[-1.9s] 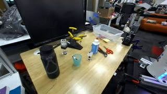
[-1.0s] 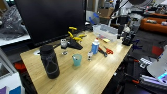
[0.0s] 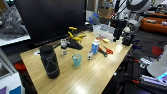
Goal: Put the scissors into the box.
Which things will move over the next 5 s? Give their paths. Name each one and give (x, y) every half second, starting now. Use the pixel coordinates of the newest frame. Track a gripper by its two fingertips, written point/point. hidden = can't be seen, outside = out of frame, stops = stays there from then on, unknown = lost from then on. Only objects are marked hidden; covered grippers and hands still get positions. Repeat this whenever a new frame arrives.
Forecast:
gripper: (117, 40)/(115, 41) (117, 44)/(113, 45) (117, 44)/(112, 45) (115, 46)/(109, 47) (113, 49)/(108, 50) (111, 50)/(106, 51) (111, 50)/(105, 52) (111, 50)/(105, 52) (111, 50)/(106, 52) (112, 51)/(106, 53) (112, 51)/(107, 53)

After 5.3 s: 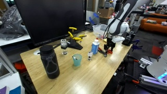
orange-handled scissors: (109, 50) (109, 50) (107, 47) (106, 44) (105, 40) (105, 34) (107, 29) (109, 27) (108, 30) (106, 35) (104, 39)
gripper: (111, 51)/(107, 53) (111, 51)/(107, 52) (110, 48)/(105, 50) (109, 46)/(105, 48) (107, 41)/(103, 42) (107, 34)/(103, 35) (109, 29)/(105, 30) (112, 28)/(107, 27) (111, 31)/(106, 31) (110, 31)/(105, 31) (108, 31)/(103, 31)

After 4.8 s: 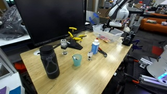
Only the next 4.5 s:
gripper: (109, 32)/(103, 31) (108, 32)/(102, 31) (108, 32)/(102, 32) (107, 34)/(101, 34) (109, 36)/(104, 36) (109, 36)/(104, 36) (109, 35)/(104, 36) (109, 32)/(104, 33) (109, 34)/(105, 34) (109, 35)/(106, 35)

